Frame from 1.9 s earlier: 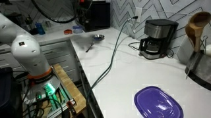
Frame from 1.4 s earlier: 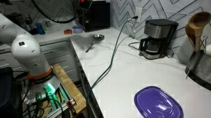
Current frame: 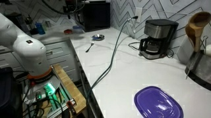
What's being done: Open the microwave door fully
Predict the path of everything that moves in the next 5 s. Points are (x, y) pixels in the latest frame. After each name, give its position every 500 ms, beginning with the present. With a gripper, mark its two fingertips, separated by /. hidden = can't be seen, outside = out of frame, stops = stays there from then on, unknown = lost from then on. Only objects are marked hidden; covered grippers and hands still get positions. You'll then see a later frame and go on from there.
black microwave door: (80, 16) (80, 16) (80, 16) (80, 16) (80, 16) (80, 16) (80, 16) (80, 16) (79, 16) (76, 16) (72, 15)
clear container with blue lid: (77, 29) (77, 29) (77, 29) (77, 29) (77, 29) (77, 29) (77, 29) (77, 29) (77, 30) (75, 30) (72, 30)
small red lid: (68, 32) (68, 32) (68, 32) (68, 32) (68, 32) (68, 32) (68, 32) (68, 32) (68, 32) (65, 33) (62, 33)
gripper: (79, 19)/(70, 19) (78, 16)/(69, 15) (78, 15)/(69, 15) (75, 13)/(66, 12) (74, 12)/(65, 11) (75, 11)/(68, 11) (78, 12)/(70, 11) (78, 13)/(74, 13) (77, 13)/(76, 13) (74, 13)/(73, 13) (63, 13)/(61, 13)

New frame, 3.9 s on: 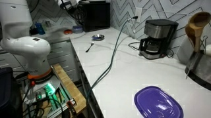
black microwave door: (80, 16) (76, 16) (72, 16) (70, 15) (70, 15) (71, 15) (71, 15) (71, 15) (71, 15) (71, 15) (69, 15)
clear container with blue lid: (77, 29) (75, 30) (72, 30) (70, 30) stops
small red lid: (68, 32) (65, 32) (62, 33) (60, 34) stops
gripper: (77, 13)/(76, 13) (75, 13)/(74, 13) (64, 13)/(63, 13) (61, 13)/(56, 13) (61, 10)/(53, 8) (63, 8)/(54, 5) (71, 3)/(63, 2) (77, 3)/(69, 3) (76, 5)/(72, 5) (72, 5)/(72, 5) (68, 4)/(68, 4)

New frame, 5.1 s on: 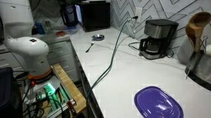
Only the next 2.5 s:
black microwave door: (69, 15) (67, 15) (65, 15) (63, 15) stops
gripper: (66, 4)/(66, 4) (60, 6)/(60, 6) (58, 6)/(58, 6) (64, 7)/(61, 6) (66, 1)/outside outside

